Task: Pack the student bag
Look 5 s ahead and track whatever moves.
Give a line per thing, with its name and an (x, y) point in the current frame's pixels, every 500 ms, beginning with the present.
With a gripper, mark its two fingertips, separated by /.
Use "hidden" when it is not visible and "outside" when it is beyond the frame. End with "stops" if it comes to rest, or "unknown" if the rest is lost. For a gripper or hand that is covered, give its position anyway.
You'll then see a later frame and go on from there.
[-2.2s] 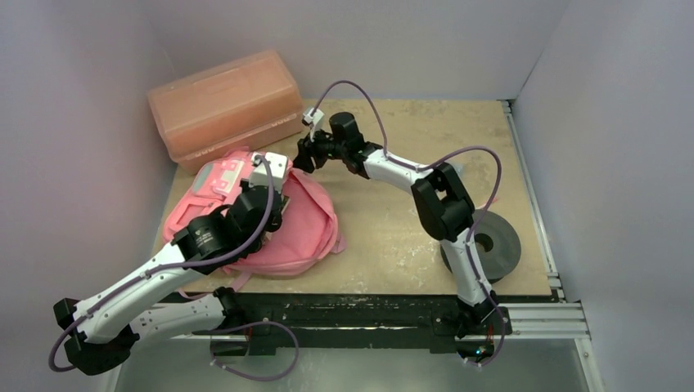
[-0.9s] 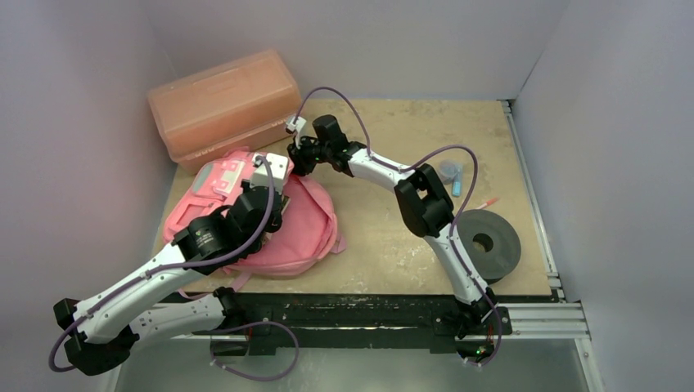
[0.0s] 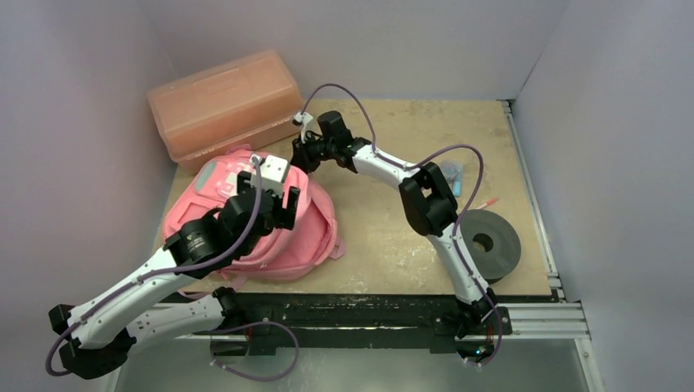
robot's left gripper: (265, 190)/(294, 200) (263, 180)/(297, 183) (301, 212)/(329, 232) (282, 204)/(284, 205) stops

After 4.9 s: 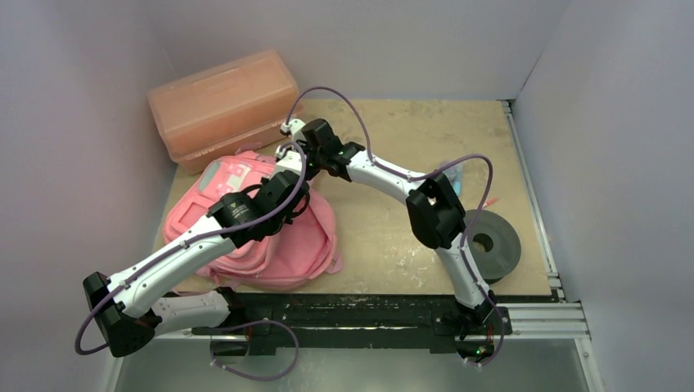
robot's left gripper: (278, 203)/(280, 204) (279, 204)/(281, 204) (286, 209)/(305, 215) (266, 182)/(273, 179) (272, 188)/(275, 185) (271, 184)/(277, 179) (278, 203)/(294, 199) (280, 221)/(301, 225) (287, 225)/(308, 231) (295, 213)/(297, 213) (292, 192)/(294, 191)
robot's right gripper: (289, 178)/(294, 174) (290, 178)/(291, 178) (294, 177)/(295, 176) (296, 177)/(297, 176) (312, 186)/(313, 185) (327, 211)/(328, 211) (322, 203)/(323, 203) (322, 203)/(323, 203) (322, 203)/(323, 202) (323, 200)/(324, 200) (326, 219)/(327, 218)

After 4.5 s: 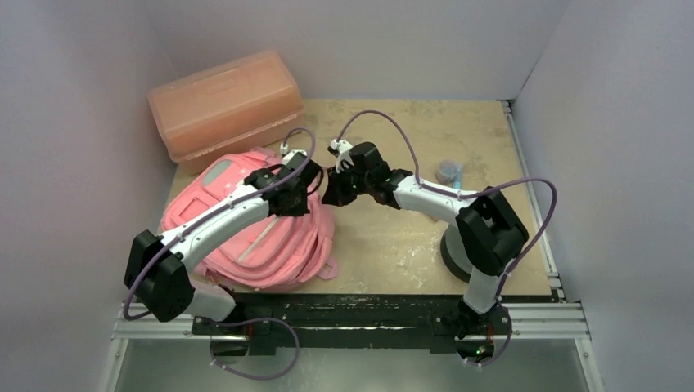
pink backpack: (248, 221) (248, 219) (251, 216) (255, 214) (257, 212) (264, 211) (269, 208) (273, 206) (278, 201) stops
robot's left gripper: (294, 210)/(296, 210) (293, 191)/(294, 191) (294, 182)/(296, 181) (292, 197)/(307, 198) (290, 215)/(295, 217) (290, 192)/(292, 193) (291, 183)/(293, 183) (291, 176)/(293, 176) (301, 164)/(303, 164) (306, 158)/(307, 157) (301, 169)/(302, 169)
robot's right gripper: (324, 200)/(324, 200) (325, 222)/(325, 221) (319, 235)/(320, 234) (332, 222)/(333, 221) (333, 222)/(334, 222) (338, 219)/(338, 218) (324, 237)/(325, 236) (295, 262)/(296, 261) (302, 256)/(302, 255) (283, 260)/(284, 259) (299, 280)/(306, 263)

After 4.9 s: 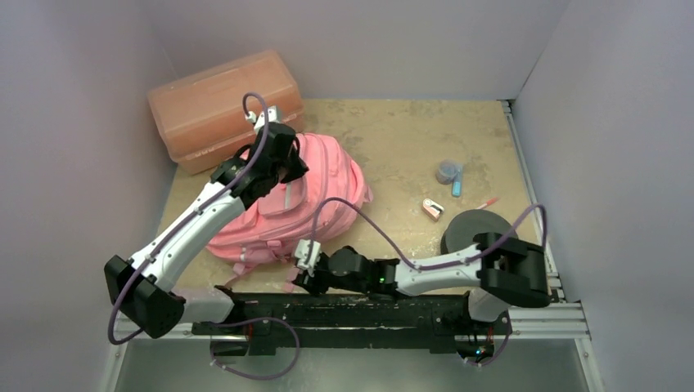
pink backpack: (284, 198) (278, 212) (273, 221) (270, 223) stops
robot's left gripper: (301, 165)/(303, 164) (298, 204)/(300, 204) (307, 221)/(309, 222) (306, 239)/(308, 239) (302, 242)/(303, 242) stops
robot's right gripper: (292, 279)/(298, 263) (334, 234)/(345, 223) (330, 226)/(340, 220) (322, 197)/(332, 193) (317, 196)/(325, 196) (299, 180)/(307, 181) (301, 184)/(311, 182) (321, 216)/(322, 198) (326, 223)/(322, 204) (336, 236)/(333, 218) (327, 229)/(328, 212)

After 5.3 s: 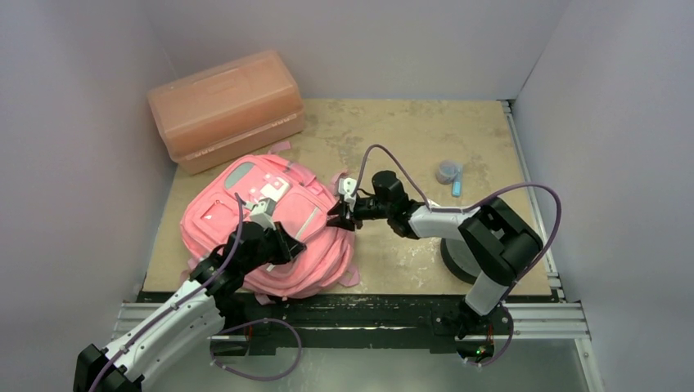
pink backpack: (268, 225) (269, 226) (269, 227) (271, 227) (273, 225) (282, 217) (291, 210) (293, 205) (294, 200) stops
robot's left gripper: (302, 246)/(303, 246) (296, 242)/(308, 241) (302, 216)/(312, 213) (303, 201)/(310, 197) (276, 198)/(293, 190) (268, 240)/(285, 232) (285, 236)/(293, 230) (283, 235)/(290, 229) (276, 242)/(288, 235) (286, 216)/(301, 210) (334, 181)/(347, 177)
robot's right gripper: (327, 222)/(328, 214) (333, 216)/(333, 216) (338, 222)/(338, 222) (321, 252)/(321, 252) (323, 239)/(324, 239) (332, 204)/(332, 204) (345, 218)/(345, 218) (333, 247)/(333, 247) (336, 238)/(336, 238) (335, 221)/(335, 221) (336, 219)/(336, 219)

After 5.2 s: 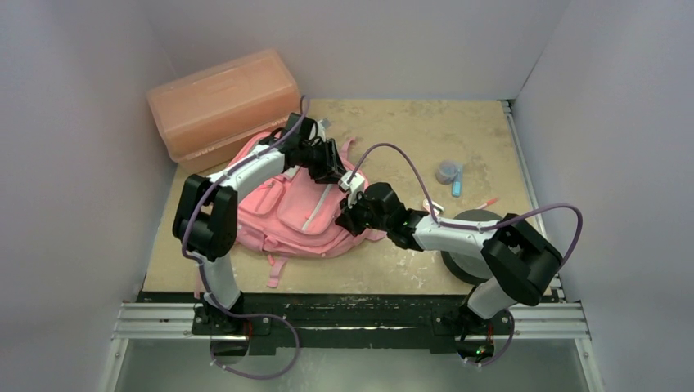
thin orange-pink pen: (484, 205) (484, 205) (484, 205) (484, 205) (484, 205) (484, 205) hidden (484, 205) (484, 205) (477, 206) (458, 194)
robot's left gripper: (340, 181)/(349, 178) (341, 178)/(347, 173) (342, 175)/(348, 171) (339, 174)/(351, 166) (327, 165)/(350, 152) (307, 146)/(334, 146) (327, 165)/(355, 173) (333, 172)/(359, 179) (340, 178)/(365, 183) (345, 182)/(368, 185) (346, 182)/(368, 185)
robot's right gripper: (337, 220)/(337, 220) (334, 232)/(334, 232) (307, 237)/(307, 236) (301, 236)/(306, 230) (333, 219)/(349, 202) (381, 193)/(409, 189) (433, 188)/(459, 201) (464, 171)/(487, 191) (480, 195)/(499, 218) (461, 190)/(482, 211) (440, 175)/(461, 192)

